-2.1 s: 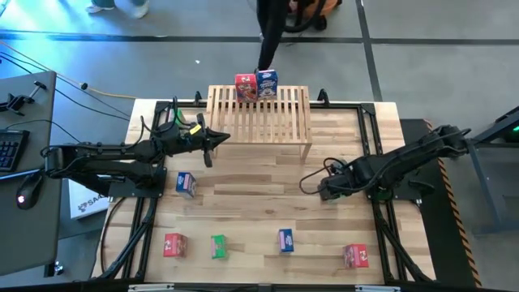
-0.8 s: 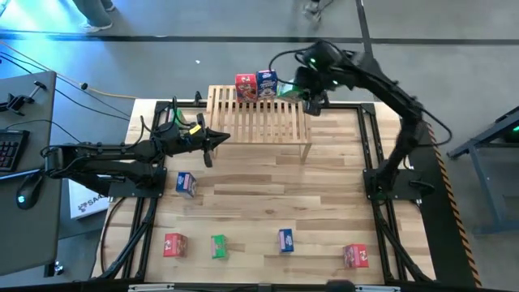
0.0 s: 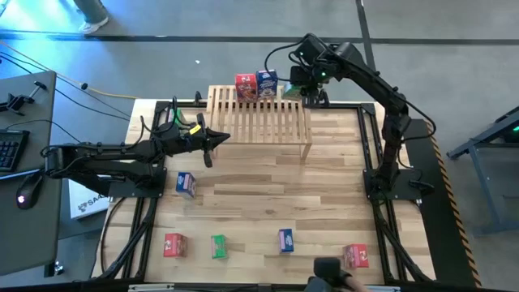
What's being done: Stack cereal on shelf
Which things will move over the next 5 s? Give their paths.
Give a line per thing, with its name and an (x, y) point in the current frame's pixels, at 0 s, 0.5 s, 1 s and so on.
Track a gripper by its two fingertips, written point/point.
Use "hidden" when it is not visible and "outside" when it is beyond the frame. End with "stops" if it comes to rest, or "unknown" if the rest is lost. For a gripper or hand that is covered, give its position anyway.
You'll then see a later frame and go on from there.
robot's right gripper: (300, 94)/(301, 87) (298, 92)/(299, 84) (297, 90)/(298, 78) (294, 83)/(296, 71) (320, 79)/(320, 79) (311, 84)/(311, 84) (305, 85)/(305, 85) (311, 66)/(311, 66) (307, 75)/(307, 75) (303, 64)/(303, 64) (303, 54)/(303, 54)

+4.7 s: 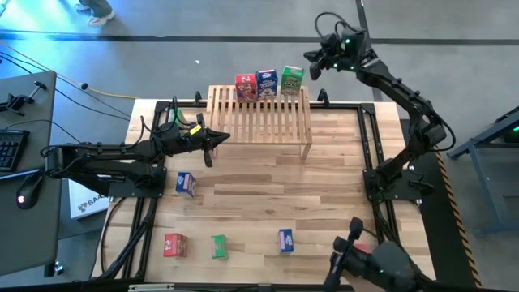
robot's right gripper: (303, 56)/(303, 56) (304, 53)/(304, 53) (297, 60)/(297, 60) (292, 60)/(292, 60) (290, 63)/(290, 63) (297, 53)/(297, 53) (302, 78)/(307, 69) (297, 79)/(304, 66) (293, 82)/(299, 70) (293, 84)/(296, 76) (297, 84)/(299, 75)

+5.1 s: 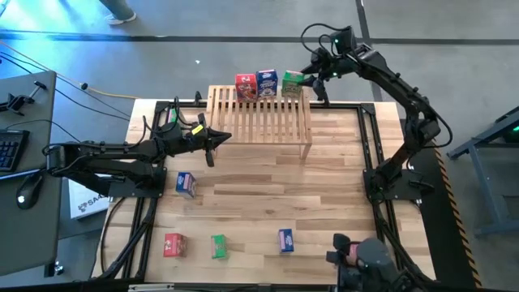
robot's left gripper: (232, 135)/(232, 135) (232, 135)/(232, 135) (232, 135)/(232, 135) (232, 135)/(232, 135) (236, 139)/(236, 139) (230, 153)/(230, 153) (201, 168)/(204, 171) (179, 175)/(192, 179) (176, 180)/(190, 185) (178, 183)/(192, 188) (181, 182)/(190, 186)
robot's right gripper: (298, 83)/(300, 75) (300, 83)/(301, 75) (298, 79)/(300, 70) (313, 77)/(315, 68) (317, 105)/(317, 104) (312, 135)/(312, 135) (313, 139)/(313, 139) stops

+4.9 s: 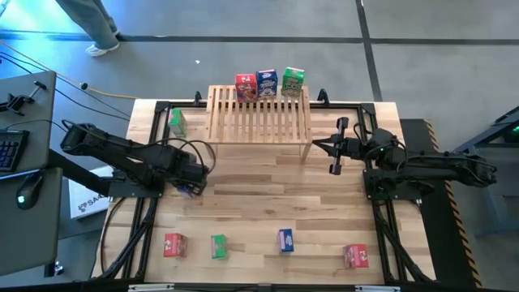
blue cereal box: (186, 185) (190, 182) (218, 185) (241, 184) (252, 185) (254, 186) (254, 186) (254, 185) (251, 185) (249, 184) (249, 178)
robot's left gripper: (181, 181)/(190, 186) (189, 181)/(194, 185) (212, 180)/(215, 186) (234, 178)/(236, 185) (244, 179)/(244, 187) (245, 179)/(245, 187) (246, 179)/(246, 187) (247, 179)/(248, 187) (247, 178)/(248, 186) (245, 180)/(246, 189) (238, 173)/(239, 183)
robot's right gripper: (313, 141)/(313, 141) (313, 141)/(313, 141) (309, 149)/(309, 147) (287, 187)/(283, 171) (263, 185)/(260, 169) (256, 186)/(253, 171) (258, 193)/(253, 177) (254, 192)/(251, 180) (253, 189)/(251, 181) stops

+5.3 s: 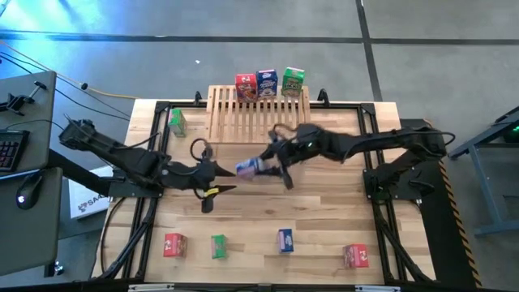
blue cereal box: (251, 168) (261, 104) (260, 104) (266, 103) (269, 103) (269, 103) (267, 101) stops
robot's right gripper: (256, 171)/(253, 162) (264, 108)/(265, 100) (262, 105)/(263, 98) (265, 104)/(268, 93) (276, 99)/(279, 86) (280, 107)/(280, 106) (280, 106)/(280, 105) (266, 117)/(266, 116) (268, 107)/(268, 106) (262, 114)/(262, 113) (259, 107)/(259, 106)

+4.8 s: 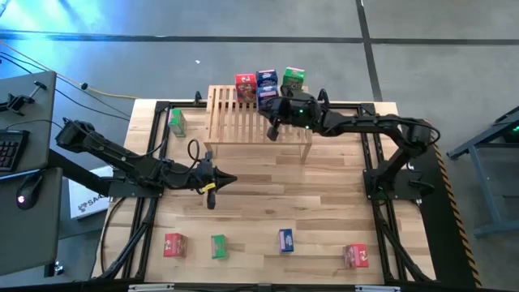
robot's left gripper: (237, 179)/(237, 179) (237, 179)/(237, 179) (237, 179)/(237, 179) (237, 180)/(237, 180) (237, 180)/(237, 180) (241, 184)/(241, 185) (247, 192)/(247, 192) (251, 191)/(251, 191) (244, 177)/(244, 177) (194, 131)/(195, 132) (180, 118)/(190, 123)
robot's right gripper: (258, 111)/(258, 110) (259, 105)/(260, 104) (266, 105)/(266, 104) (267, 102)/(268, 101) (269, 107)/(269, 106) (273, 143)/(273, 143) (294, 172)/(294, 170) (299, 185)/(303, 174) (296, 182)/(298, 173) (294, 170)/(294, 167) (294, 172)/(295, 169)

